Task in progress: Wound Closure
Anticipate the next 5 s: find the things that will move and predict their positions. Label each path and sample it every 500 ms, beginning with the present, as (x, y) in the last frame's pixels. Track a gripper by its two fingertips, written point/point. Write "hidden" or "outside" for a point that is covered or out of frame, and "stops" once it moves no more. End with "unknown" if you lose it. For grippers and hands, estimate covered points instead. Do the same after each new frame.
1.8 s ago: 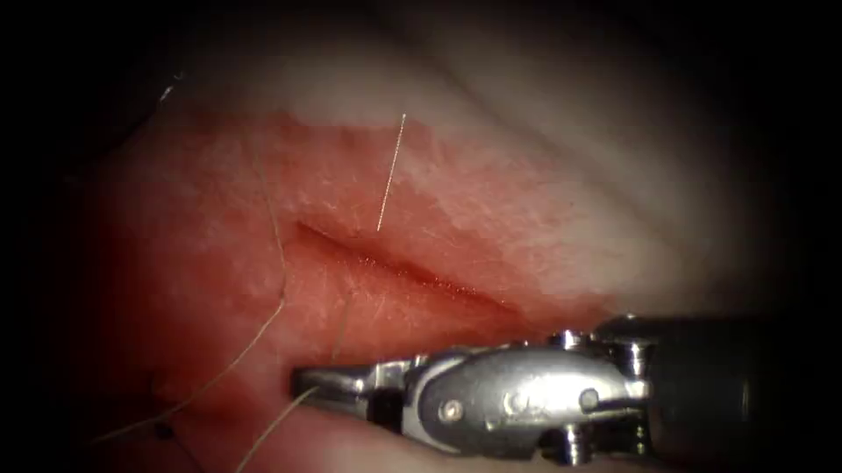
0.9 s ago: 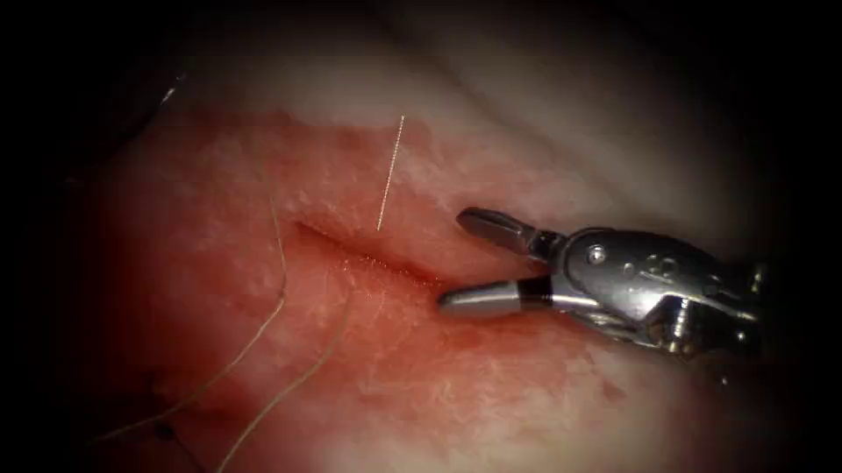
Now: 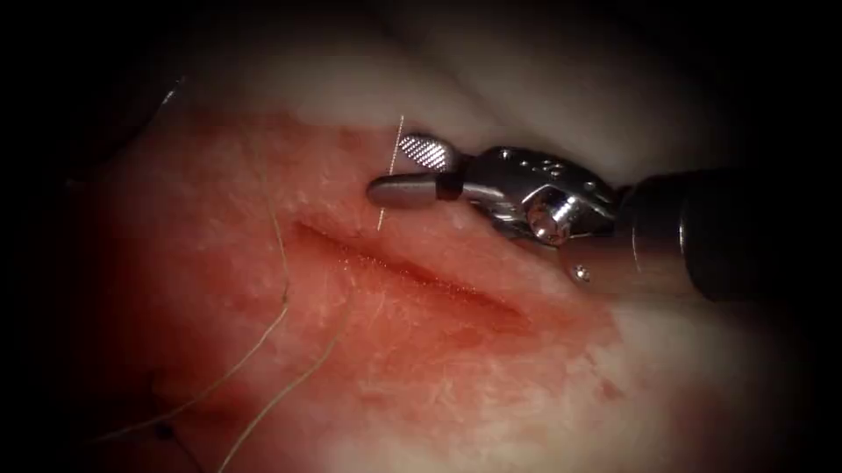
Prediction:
pale suture thread: (282, 313) (282, 313) (285, 313) (285, 310) (278, 305) (287, 344) (287, 344) (266, 300) (272, 294) stops
curved suture needle: (137, 129) (137, 131) (139, 134) (125, 142) hidden hidden (246, 56) (229, 54) (237, 59) stops
left gripper: (76, 180)/(74, 188) (79, 181)/(76, 189) (84, 183)/(81, 192) (72, 187)/(70, 196) outside outside (266, 58)/(264, 76) (253, 74)/(251, 80) (192, 38)/(177, 113) (235, 106)/(222, 203) (303, 212)/(284, 310)
right gripper: (400, 142)/(367, 191) (360, 168)/(357, 177) (366, 133)/(362, 143) (369, 112)/(365, 122) (368, 99)/(360, 118) (380, 62)/(350, 121) (397, 79)/(372, 145) (407, 79)/(380, 143) (422, 84)/(392, 155) (426, 85)/(398, 158) (426, 86)/(399, 160)

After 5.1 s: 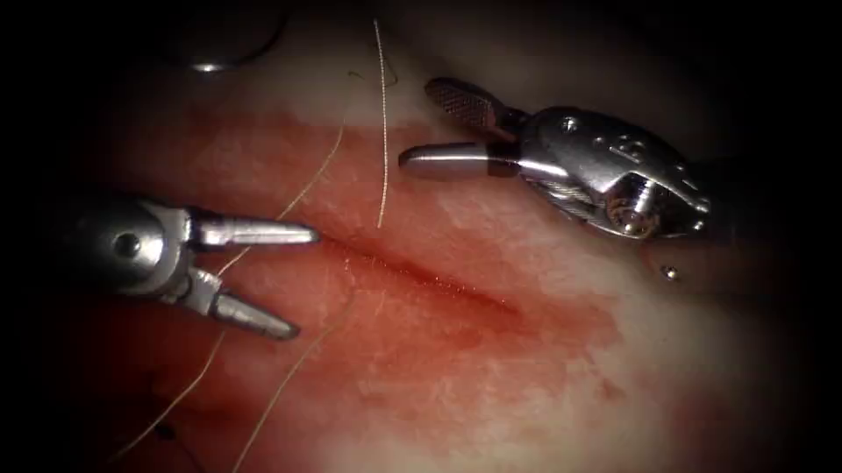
pale suture thread: (272, 294) (279, 294) (279, 294) (276, 292) (277, 296) (274, 299) (275, 297) (284, 294) (293, 290) (304, 288) (313, 286)
left gripper: (318, 235)/(297, 332) (329, 297)/(301, 380) (326, 332)/(295, 408) (308, 407)/(271, 468) (293, 430)/(273, 456) (291, 383)/(286, 399) (319, 304)/(314, 321) (338, 285)/(331, 302) (349, 272)/(342, 301) (350, 291)/(328, 353) (345, 333)/(307, 419)
right gripper: (426, 87)/(399, 160) (417, 93)/(392, 167) (414, 98)/(389, 171) (413, 101)/(388, 175) (415, 105)/(391, 182) (398, 138)/(383, 225) (348, 204)/(352, 306) (318, 225)/(325, 304) (332, 226)/(333, 253) (359, 204)/(359, 219) (384, 179)/(382, 194)

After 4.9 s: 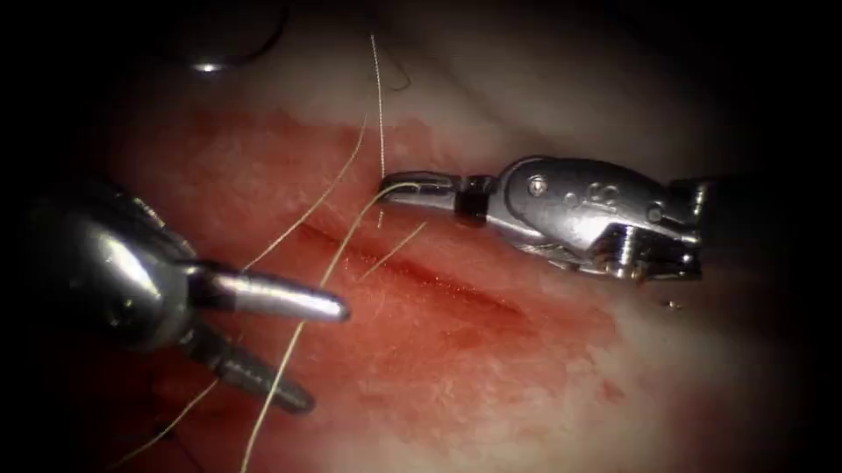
pale suture thread: (313, 286) (311, 284) (311, 284) (271, 272) (258, 268) (258, 268) (258, 270) (257, 271) (255, 272) (235, 250) (192, 226)
left gripper: (349, 313)/(312, 406) (331, 413)/(289, 471) (310, 426)/(284, 471) (270, 378)/(260, 402) (234, 240)/(229, 260) (234, 200)/(229, 218) (226, 229)/(220, 247) (207, 277)/(200, 295) (190, 310)/(184, 327) (188, 309)/(181, 327) (183, 313)/(176, 330)
right gripper: (382, 181)/(380, 196) (392, 172)/(389, 185) (389, 175)/(387, 189) (384, 177)/(382, 192) (382, 194)/(379, 210) (422, 136)/(418, 218) (450, 101)/(442, 187) (403, 79)/(404, 164) (339, 85)/(353, 174) (307, 66)/(324, 127) outside

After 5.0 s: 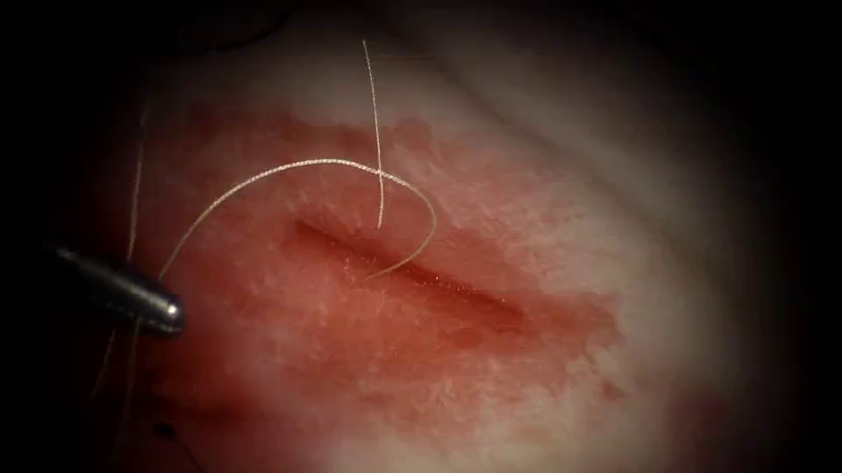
pale suture thread: (192, 226) (205, 217) (218, 210) (307, 234) (338, 271) (289, 279) (278, 242) (220, 217) (205, 215) (199, 197) (218, 195)
left gripper: (183, 313)/(176, 330) (180, 311)/(174, 328) (184, 313)/(178, 331) (187, 314)/(180, 332) (178, 315)/(171, 332) (169, 315)/(162, 332) (177, 320)/(170, 338) (174, 321)/(167, 339) (179, 318)/(173, 337) (196, 255)/(189, 276) (260, 163)/(254, 186)
right gripper: outside outside outside outside (421, 87)/(447, 162) (413, 114)/(423, 143) outside outside outside outside outside

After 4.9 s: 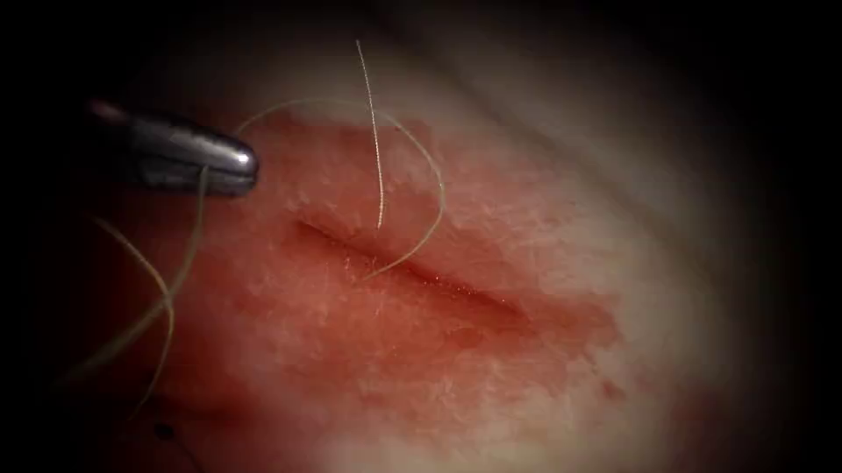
pale suture thread: (210, 191) (246, 212) (246, 227) (274, 237) (305, 252) (325, 265) (305, 253) (292, 229) (303, 178) (315, 183) (326, 191)
left gripper: (257, 162)/(250, 187) (275, 167)/(270, 185) (272, 176)/(267, 194) (283, 173)/(278, 192) (326, 208)/(321, 226) (358, 246)/(353, 263) (326, 195)/(321, 212) (308, 134)/(303, 151) (337, 66)/(333, 84) (356, 74)/(352, 91) (358, 92)/(353, 108)
right gripper: outside (474, 100)/(476, 184) (439, 124)/(438, 153) (359, 155)/(357, 170) (317, 145)/(315, 160) (289, 128)/(288, 144) (280, 121)/(269, 175) (271, 121)/(252, 208) (260, 147)/(245, 235) (258, 160)/(249, 249) (265, 171)/(259, 264)

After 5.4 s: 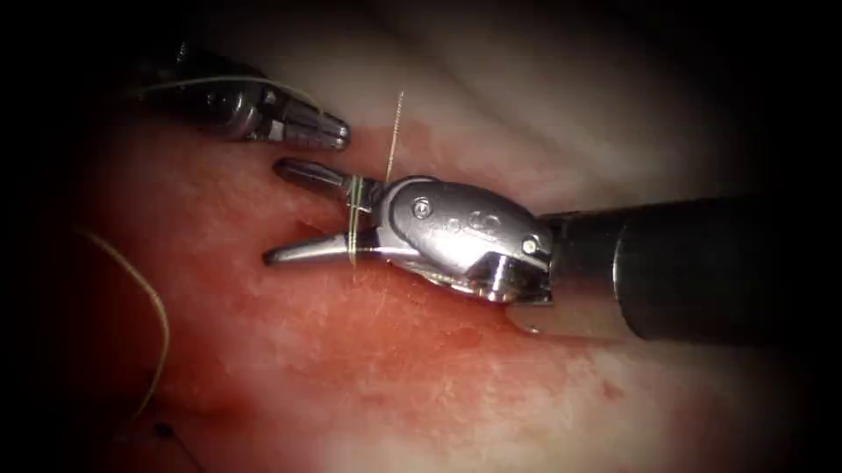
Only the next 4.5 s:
pale suture thread: (335, 194) (357, 194) (347, 214) (337, 235) (343, 239) (338, 240) (332, 224) (326, 203) (344, 200) (368, 204)
left gripper: (350, 130)/(346, 145) (316, 161)/(311, 174) (332, 201)/(327, 214) (351, 237)/(345, 250) (367, 238)/(361, 253) (372, 240)/(367, 256) (365, 174)/(360, 189) (355, 90)/(352, 106) outside outside
right gripper: (274, 166)/(264, 259) (314, 141)/(296, 229) (345, 142)/(320, 218) (380, 145)/(350, 206) (398, 149)/(367, 197) (378, 143)/(346, 191) (358, 152)/(333, 186) (341, 166)/(325, 183) (326, 203)/(314, 214) (318, 258)/(304, 271)

